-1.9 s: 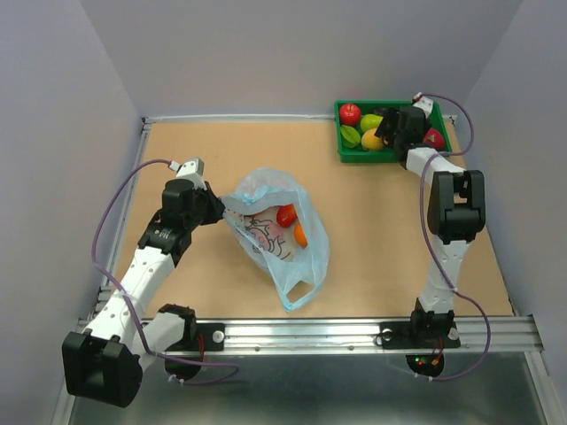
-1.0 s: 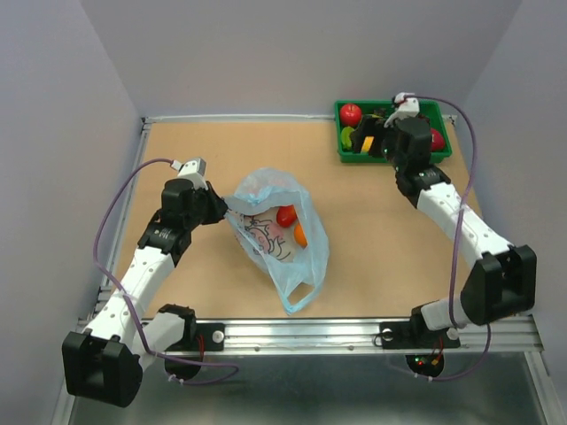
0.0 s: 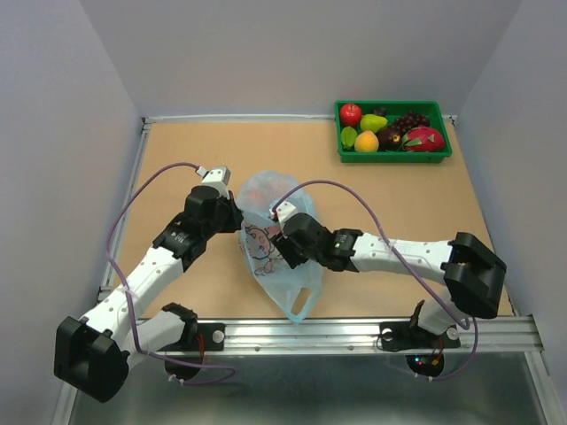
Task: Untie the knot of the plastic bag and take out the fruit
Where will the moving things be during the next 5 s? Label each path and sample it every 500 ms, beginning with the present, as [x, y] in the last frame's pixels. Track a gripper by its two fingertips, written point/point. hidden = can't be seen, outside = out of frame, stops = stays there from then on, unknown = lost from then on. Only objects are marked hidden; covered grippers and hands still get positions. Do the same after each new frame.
orange: hidden hidden hidden [300, 231] [299, 233] [294, 233] [290, 232] [297, 224] [315, 182] [360, 140] [393, 115]
robot's right gripper: [283, 253]/[296, 241] [296, 238]/[318, 224] [298, 242]/[320, 230] [292, 232]/[315, 217] [288, 237]/[305, 222] [289, 235]/[307, 221] [278, 227]/[299, 213] [281, 232]/[297, 220] [287, 212]/[303, 196] [357, 118]/[379, 118] [389, 105]/[407, 110]

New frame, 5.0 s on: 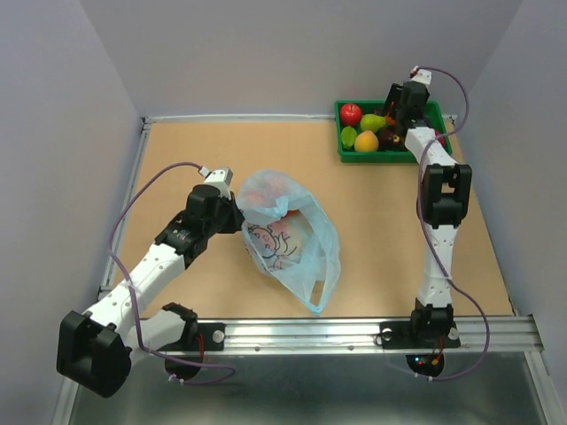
light blue plastic bag: [289, 234] [289, 234] [290, 233] [290, 233] [289, 233] [289, 231] [289, 228] [290, 223] [287, 219] [299, 224] [298, 232]
orange: [253, 198] [253, 198] [253, 196] [253, 196] [253, 196] hidden hidden hidden [260, 222] hidden [289, 238]
red-yellow mango: [287, 210] [287, 210] [287, 210] [287, 210] [287, 210] hidden hidden [279, 197] [278, 197] hidden hidden
robot's left gripper: [244, 216]/[244, 216] [244, 217]/[244, 217] [241, 213]/[241, 213] [240, 212]/[240, 212] [240, 212]/[240, 212] [248, 215]/[248, 215] [258, 217]/[258, 217] [260, 219]/[260, 219] [241, 211]/[241, 211] [286, 196]/[286, 196] [270, 233]/[270, 233]
robot's right gripper: [389, 105]/[407, 110] [387, 106]/[412, 114] [341, 130]/[365, 130] [286, 231]/[301, 223] [269, 236]/[283, 231] [248, 216]/[270, 213] [241, 206]/[262, 203] [246, 200]/[248, 199] [266, 210]/[266, 210] [277, 219]/[297, 216] [292, 226]/[315, 222]

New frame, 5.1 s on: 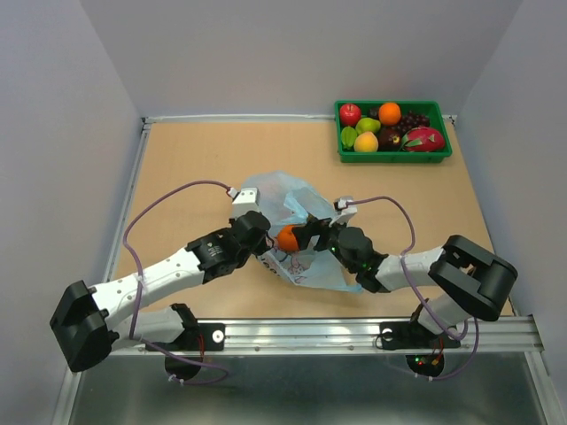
light blue plastic bag: [295, 234] [294, 232] [293, 232] [286, 222] [282, 218] stops
orange: [289, 238] [284, 236] [283, 240] [293, 225] [339, 158] [385, 128] hidden [401, 124] stops
robot's left gripper: [264, 234]/[264, 234] [259, 230]/[259, 230] [253, 228]/[253, 228] [246, 205]/[246, 205] [230, 197]/[230, 197] [234, 199]/[234, 199] stops
robot's right gripper: [292, 228]/[315, 223] [274, 241]/[296, 228] [274, 243]/[292, 231] [281, 235]/[299, 221] [324, 165]/[350, 160] [378, 123]/[400, 129] [394, 113]/[418, 123] [371, 119]/[398, 123] [290, 204]/[310, 184] [288, 234]/[300, 213] [286, 207]/[298, 188]

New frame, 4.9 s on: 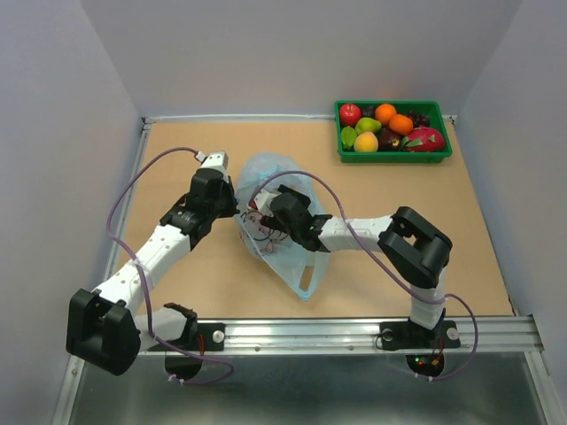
light blue plastic bag: [282, 219] [287, 211] [289, 205] [289, 205] [289, 207] [289, 207] [290, 207] [290, 207] [289, 206] [296, 222] [271, 244]
red-yellow mango: hidden hidden hidden hidden [291, 204] [323, 157] hidden hidden [380, 122] stops
robot's left gripper: [236, 201]/[236, 201] [238, 202]/[238, 202] [238, 202]/[238, 202] [238, 203]/[238, 203] [236, 203]/[236, 203] [234, 202]/[234, 202] [235, 201]/[235, 201] [235, 202]/[235, 202] [234, 196]/[234, 196] [297, 174]/[297, 174] [254, 233]/[254, 233]
robot's right gripper: [284, 214]/[296, 194] [285, 206]/[296, 189] [281, 202]/[297, 182] [286, 206]/[295, 195] [287, 216]/[296, 204] [322, 160]/[338, 153] [373, 121]/[389, 121] [367, 119]/[394, 121] [334, 144]/[361, 138] [332, 192]/[357, 181] [317, 222]/[336, 206]

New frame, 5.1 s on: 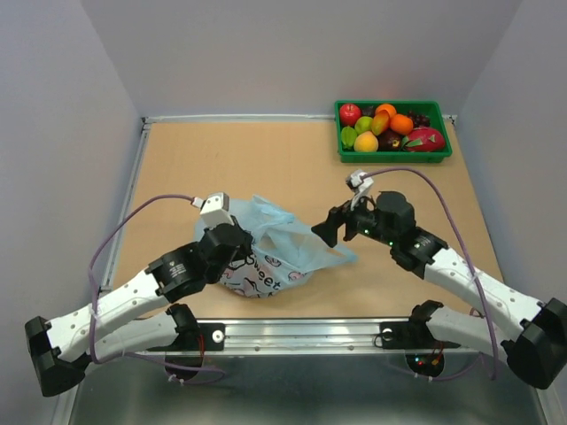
light blue plastic bag: [264, 248] [260, 257] [259, 262] [258, 261] [257, 256] [255, 251] [253, 248] [266, 248] [266, 234] [260, 227] [259, 226]
pink peach: hidden [254, 266] [252, 263] [251, 261] [250, 257] [249, 245] hidden [263, 235] [284, 228] [336, 174] hidden
robot's left gripper: [251, 235]/[251, 235] [240, 256]/[240, 256] [241, 258]/[241, 258] [244, 257]/[244, 257] [233, 251]/[233, 251] [239, 242]/[239, 242] [248, 242]/[248, 242] [234, 223]/[234, 223] [217, 198]/[217, 198] [213, 186]/[213, 186] [215, 188]/[215, 188]
robot's right gripper: [310, 230]/[328, 214] [266, 289]/[278, 267] [240, 291]/[254, 269] [233, 282]/[243, 268] [239, 269]/[258, 248] [230, 254]/[251, 234] [227, 239]/[248, 226] [252, 241]/[274, 229] [272, 236]/[293, 220] [310, 188]/[337, 179] [377, 120]/[403, 124]

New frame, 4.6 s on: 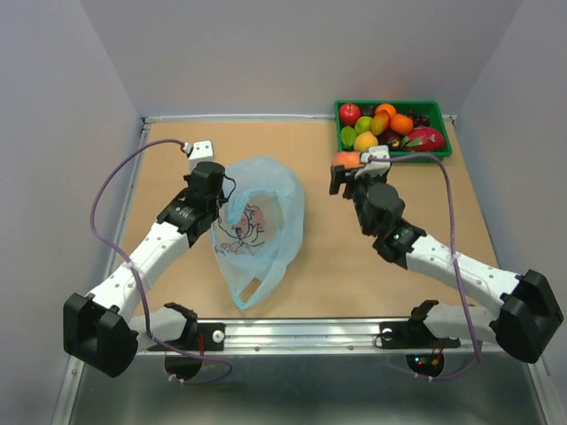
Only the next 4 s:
pink peach: [346, 163] hidden hidden [416, 112] stops
robot's left gripper: [212, 188]/[212, 188] [215, 187]/[215, 187] [216, 188]/[216, 188] [216, 190]/[216, 190] [215, 188]/[215, 188] [206, 187]/[214, 186] [176, 200]/[206, 193] [110, 227]/[140, 213] [116, 232]/[145, 214]
robot's right gripper: [329, 168]/[357, 163] [382, 108]/[407, 113] [413, 99]/[434, 107] [409, 101]/[433, 109] [416, 99]/[442, 108] [454, 97]/[489, 110] [452, 182]/[490, 187] [434, 211]/[469, 215] [431, 216]/[466, 219]

